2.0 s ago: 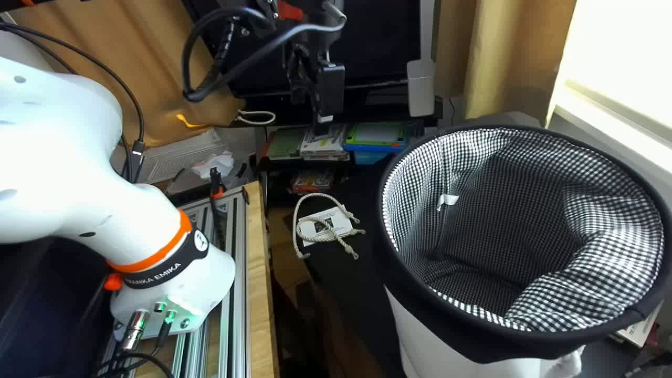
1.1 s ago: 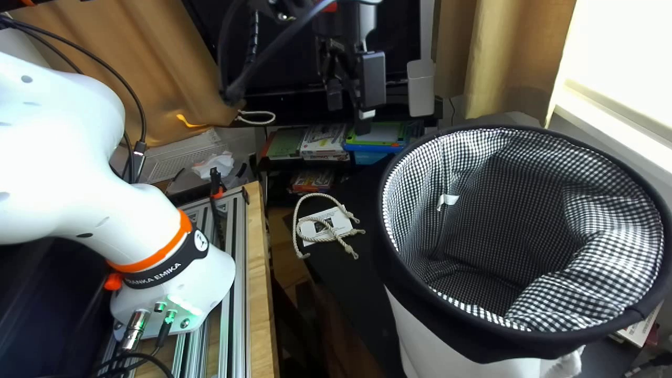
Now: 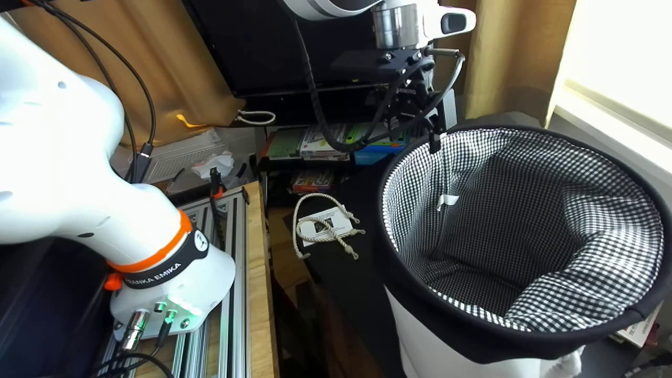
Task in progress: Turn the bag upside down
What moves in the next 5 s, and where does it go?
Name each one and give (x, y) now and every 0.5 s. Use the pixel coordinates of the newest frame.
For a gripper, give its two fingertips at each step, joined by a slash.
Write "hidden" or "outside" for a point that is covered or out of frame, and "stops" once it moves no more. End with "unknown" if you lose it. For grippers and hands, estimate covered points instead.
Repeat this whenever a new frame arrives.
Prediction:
white laundry bag with black rim: (516, 262) (516, 262) (491, 251) (465, 238) (444, 229) (438, 227) (433, 226) (427, 227) (421, 232) (405, 237) (386, 252)
gripper: (435, 151)/(397, 140) (434, 169)/(413, 161) (398, 147)/(396, 146) (383, 141)/(381, 141) (372, 140)/(371, 140) (375, 138)/(373, 138) (365, 139)/(363, 139) (349, 149)/(348, 148) (345, 162)/(344, 161) (353, 168)/(347, 166) (361, 166)/(350, 162)

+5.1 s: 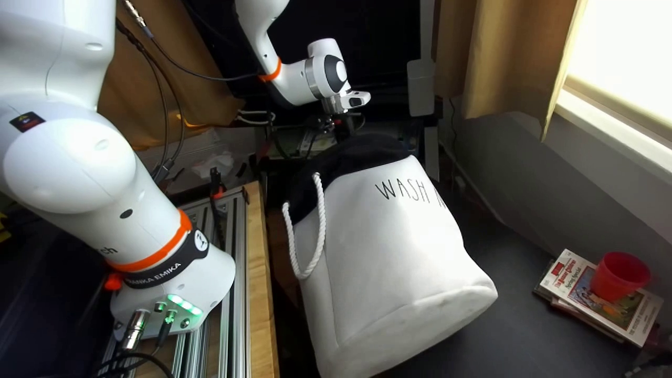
white laundry bag with black rim: (383, 254) (392, 256) (400, 258) stops
gripper: (362, 167)/(352, 163) (373, 164)/(364, 161) (382, 136)/(365, 131) (397, 104)/(378, 100) (415, 98)/(389, 94) (414, 100)/(389, 96) (456, 140)/(428, 125) (468, 230)/(433, 192) (473, 237)/(436, 198) (469, 309)/(438, 254) (471, 339)/(445, 276)

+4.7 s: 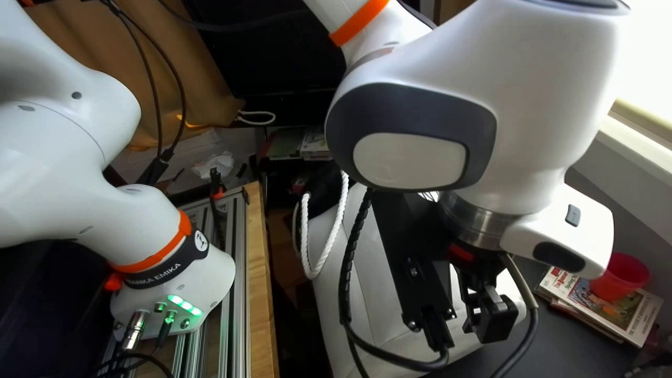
white laundry bag with black rim: (403, 258) (403, 258) (408, 260) (415, 261) (427, 260) (461, 256) (487, 245) (488, 225) (499, 216) (494, 207) (478, 193)
gripper: (471, 328)/(443, 268) (468, 335)/(444, 274) (464, 329)/(446, 279) (472, 301)/(464, 282) (483, 265)/(480, 260) (524, 202)/(519, 199) (516, 148)/(510, 147) (495, 120)/(490, 120) (493, 107)/(488, 108) (488, 89)/(483, 92) (456, 71)/(453, 75)

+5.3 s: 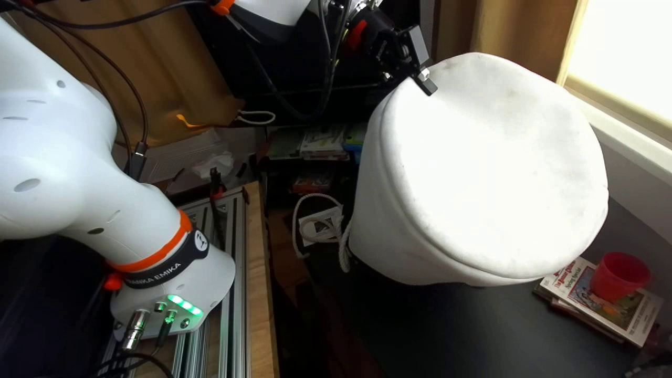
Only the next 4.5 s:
white laundry bag with black rim: (467, 184) (478, 183) (495, 193) (480, 200) (473, 200) (464, 202) (455, 207) (449, 210) stops
gripper: (436, 90)/(433, 93) (437, 80)/(434, 84) (437, 76)/(431, 91) (436, 61)/(420, 101) (438, 58)/(418, 103) (431, 78)/(407, 109) (420, 100)/(392, 116) (410, 90)/(382, 94) (416, 64)/(388, 66) (428, 17)/(395, 29)

